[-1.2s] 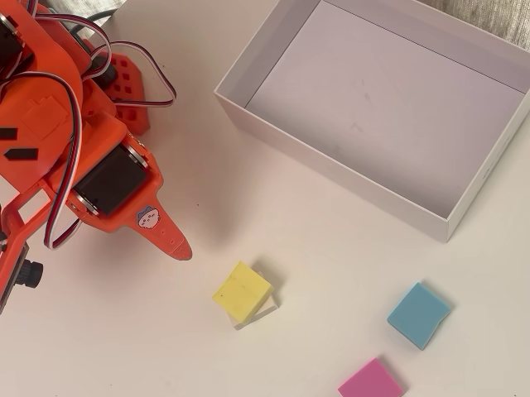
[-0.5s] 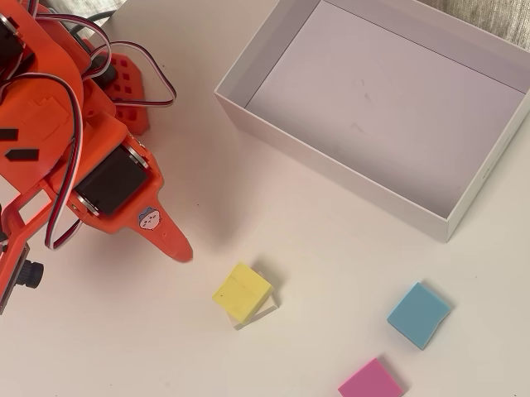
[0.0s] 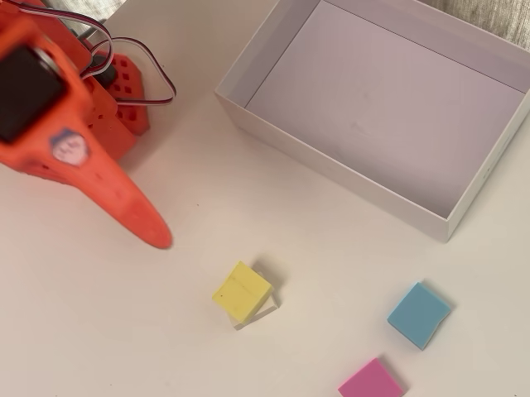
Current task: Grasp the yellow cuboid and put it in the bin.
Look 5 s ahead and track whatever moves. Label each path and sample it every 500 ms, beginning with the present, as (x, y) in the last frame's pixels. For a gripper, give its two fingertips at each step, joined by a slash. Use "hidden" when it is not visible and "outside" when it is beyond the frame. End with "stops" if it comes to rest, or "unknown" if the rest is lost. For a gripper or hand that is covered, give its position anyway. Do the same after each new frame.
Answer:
orange robot gripper: (168, 246)/(165, 243) (206, 262)/(194, 248) (245, 277)/(223, 254) (255, 294)/(225, 261) (253, 309)/(218, 270) (258, 317)/(221, 276) (264, 319)/(226, 278) (260, 316)/(226, 278) (255, 314)/(226, 279) (251, 312)/(226, 279) (248, 316)/(226, 286)

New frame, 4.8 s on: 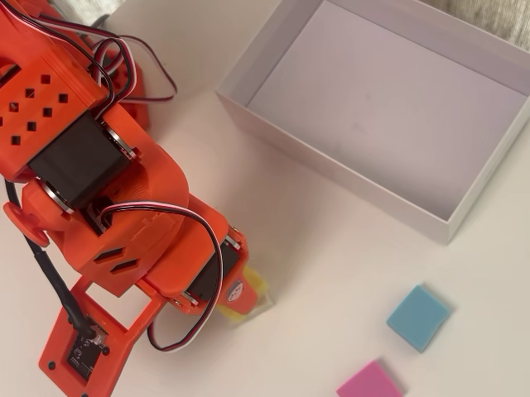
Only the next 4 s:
yellow cuboid: (237, 292) (233, 304) (304, 189) (375, 73) (394, 135) (399, 145) stops
orange robot gripper: (249, 311)/(226, 279) (245, 323)/(225, 296) (319, 194)/(296, 181) (393, 64)/(367, 66) (422, 0)/(401, 89) (275, 118)/(275, 126) (187, 253)/(196, 295) (196, 288)/(194, 287) (182, 279)/(181, 276)

